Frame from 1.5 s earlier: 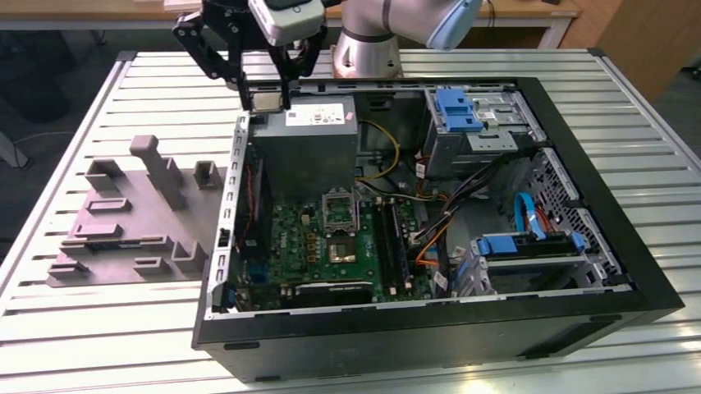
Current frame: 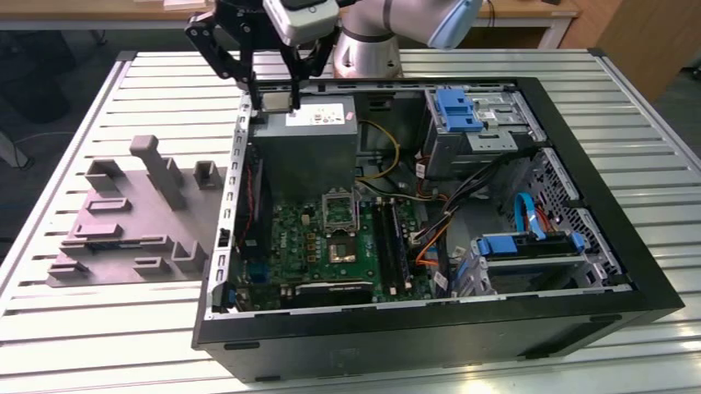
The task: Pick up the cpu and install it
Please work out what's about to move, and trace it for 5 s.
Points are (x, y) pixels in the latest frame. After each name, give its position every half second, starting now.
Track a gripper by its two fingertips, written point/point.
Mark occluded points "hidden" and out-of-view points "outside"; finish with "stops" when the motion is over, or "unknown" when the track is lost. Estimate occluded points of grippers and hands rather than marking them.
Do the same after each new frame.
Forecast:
silver CPU chip: (276, 102) (286, 101) (296, 101) (306, 101) (310, 101) (311, 103) (312, 104) (313, 105) (314, 106) (317, 109) (318, 113)
gripper: (296, 108)/(262, 110) (309, 107)/(276, 109) (321, 107)/(287, 108) (327, 106)/(294, 108) (331, 106)/(297, 108) (332, 106)/(299, 108) (332, 106)/(299, 108) (333, 108)/(299, 110) (333, 112)/(299, 114) (336, 115)/(303, 117) (338, 119)/(304, 121)

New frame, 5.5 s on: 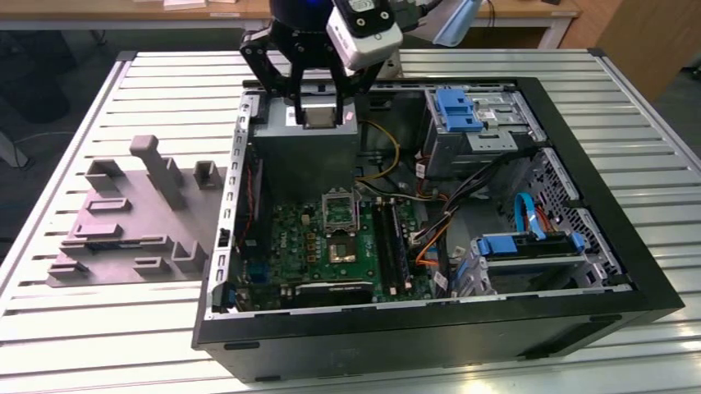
silver CPU chip: (319, 116) (319, 120) (320, 124) (320, 126) (320, 126) (321, 128) (321, 130) (322, 132) (323, 134) (323, 137) (324, 143)
gripper: (338, 122)/(305, 123) (339, 127)/(306, 128) (339, 131)/(306, 132) (339, 131)/(306, 132) (339, 131)/(306, 132) (339, 134)/(306, 135) (342, 138)/(309, 139) (343, 139)/(310, 140) (343, 139)/(310, 140) (343, 141)/(310, 142) (344, 149)/(311, 150)

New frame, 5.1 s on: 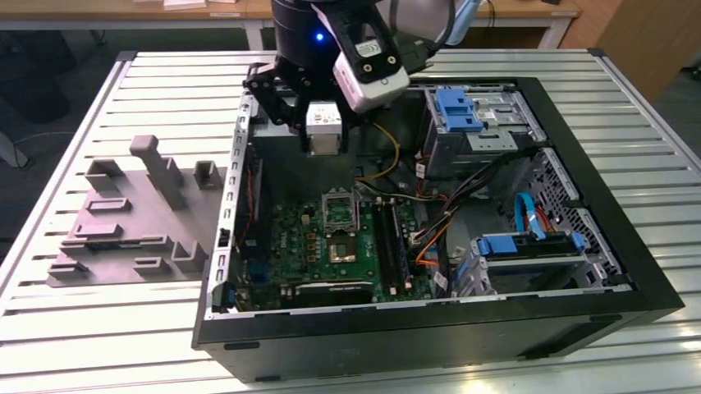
silver CPU chip: (324, 144) (328, 148) (330, 152) (330, 156) (330, 159) (330, 160) (330, 160) (330, 163) (332, 165) stops
gripper: (344, 150)/(311, 150) (348, 152)/(315, 153) (349, 157)/(316, 158) (349, 162)/(317, 163) (349, 164)/(317, 165) (349, 165)/(317, 166) (349, 165)/(317, 166) (350, 166)/(318, 167) (351, 170)/(319, 171) (351, 173)/(320, 174) (351, 176)/(320, 177)

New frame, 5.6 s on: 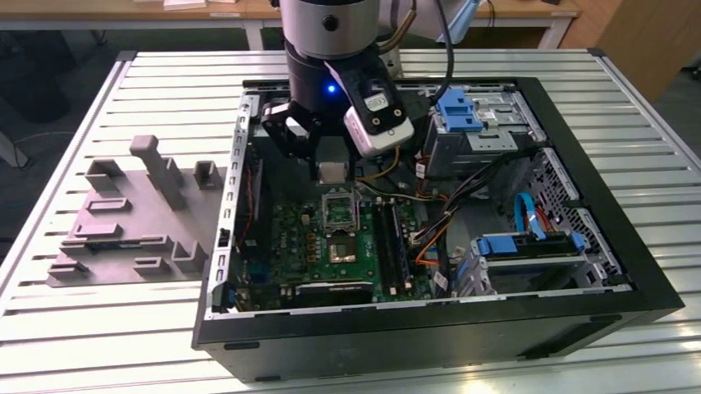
silver CPU chip: (332, 172) (332, 172) (332, 174) (334, 177) (335, 179) (336, 181) (336, 182) (336, 182) (336, 184) (336, 187) (337, 192)
gripper: (351, 178)/(320, 179) (351, 178)/(320, 179) (351, 178)/(320, 179) (352, 182)/(321, 183) (355, 186)/(324, 187) (355, 187)/(325, 188) (355, 187)/(325, 188) (355, 187)/(325, 188) (355, 188)/(325, 190) (355, 191)/(325, 193) (356, 196)/(326, 197)

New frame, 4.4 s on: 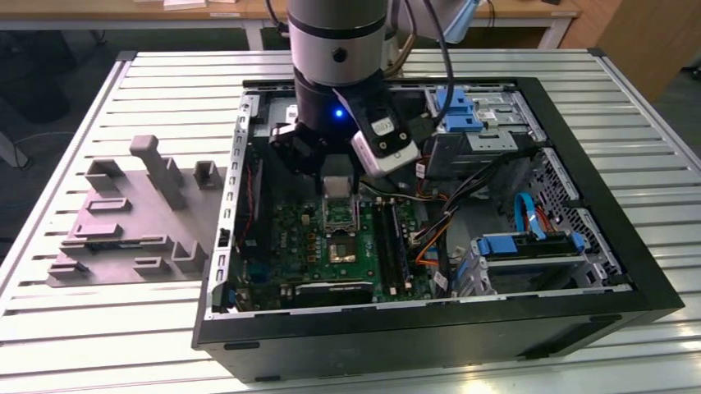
silver CPU chip: (336, 186) (337, 191) (337, 194) (337, 198) (337, 201) (337, 202) (337, 202) (338, 204) (339, 207) (340, 210) (341, 213)
gripper: (355, 191)/(325, 192) (356, 195)/(326, 197) (356, 199)/(326, 200) (356, 203)/(327, 204) (356, 206)/(327, 208) (356, 206)/(328, 208) (356, 206)/(328, 208) (357, 209)/(328, 210) (358, 212)/(329, 214) stops

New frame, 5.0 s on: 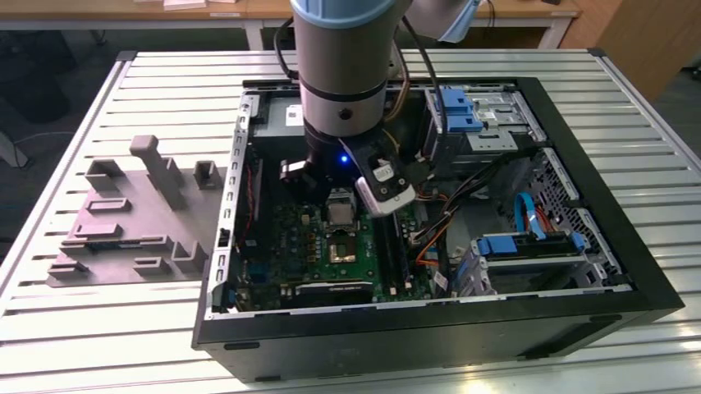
silver CPU chip: (341, 213) (341, 214) (341, 215) (341, 216) (341, 216) (341, 216) (341, 217) (341, 217) (341, 220) (341, 225) (341, 229)
gripper: (359, 218)/(331, 219) (359, 218)/(331, 219) (359, 219)/(331, 220) (359, 220)/(331, 222) (359, 221)/(331, 222) (359, 221)/(331, 222) (359, 221)/(331, 223) (359, 221)/(331, 223) (359, 224)/(331, 225) (359, 229)/(332, 230) (359, 233)/(332, 234)

